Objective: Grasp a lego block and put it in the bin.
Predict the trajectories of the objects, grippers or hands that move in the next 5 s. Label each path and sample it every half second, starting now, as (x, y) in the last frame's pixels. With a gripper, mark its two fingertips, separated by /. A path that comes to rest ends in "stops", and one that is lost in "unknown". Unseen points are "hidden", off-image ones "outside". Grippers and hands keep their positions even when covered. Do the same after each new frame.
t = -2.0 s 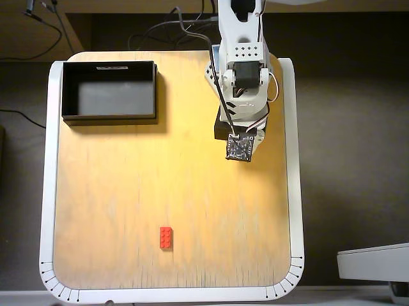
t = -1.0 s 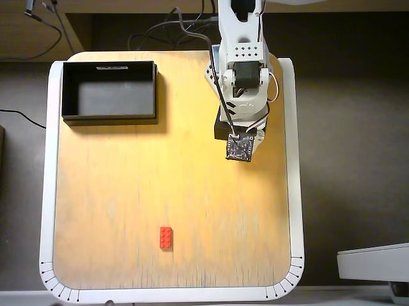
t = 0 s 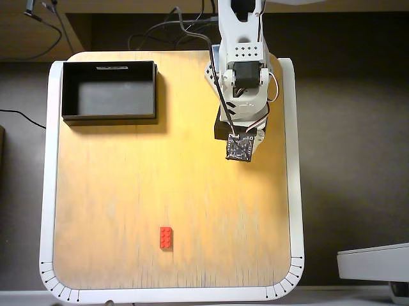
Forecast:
gripper: (272, 212)/(272, 212) (272, 212)/(272, 212) (274, 212)/(274, 212) (259, 215)/(259, 215) (248, 240)/(248, 240) (183, 274)/(183, 274) (130, 293)/(135, 290) (131, 304)/(139, 299) outside outside outside

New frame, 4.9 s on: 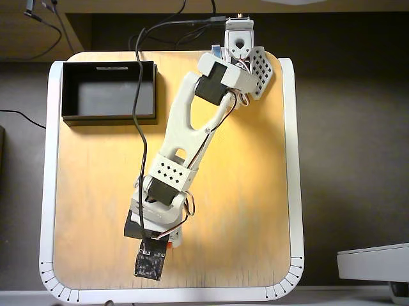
red lego brick: (166, 237) (166, 237) (166, 237) (164, 237) hidden (160, 229) hidden (107, 90) (102, 69) (99, 55) (102, 68)
gripper: outside outside outside outside outside outside (89, 251)/(91, 250) (30, 136)/(32, 138) outside outside outside

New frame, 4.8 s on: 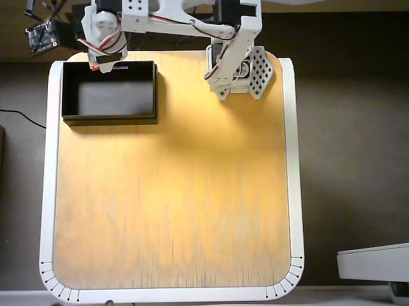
red lego brick: (101, 64) (103, 74) (105, 83) (111, 91) (120, 98) (120, 98) hidden hidden (120, 98) stops
gripper: outside outside outside (16, 109)/(21, 109) (11, 105)/(33, 108) (2, 91)/(22, 97) (7, 115)/(8, 115) (68, 222)/(69, 222) (164, 278)/(165, 278) (248, 259)/(248, 259) (269, 215)/(269, 215)

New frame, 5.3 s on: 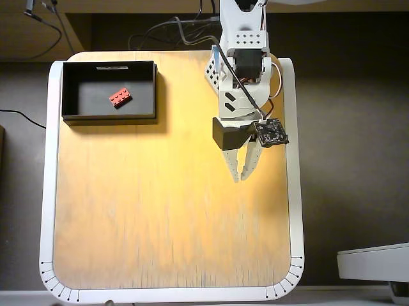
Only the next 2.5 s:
gripper: (267, 207)/(267, 207) (259, 209)/(259, 209) (249, 214)/(249, 214) stops

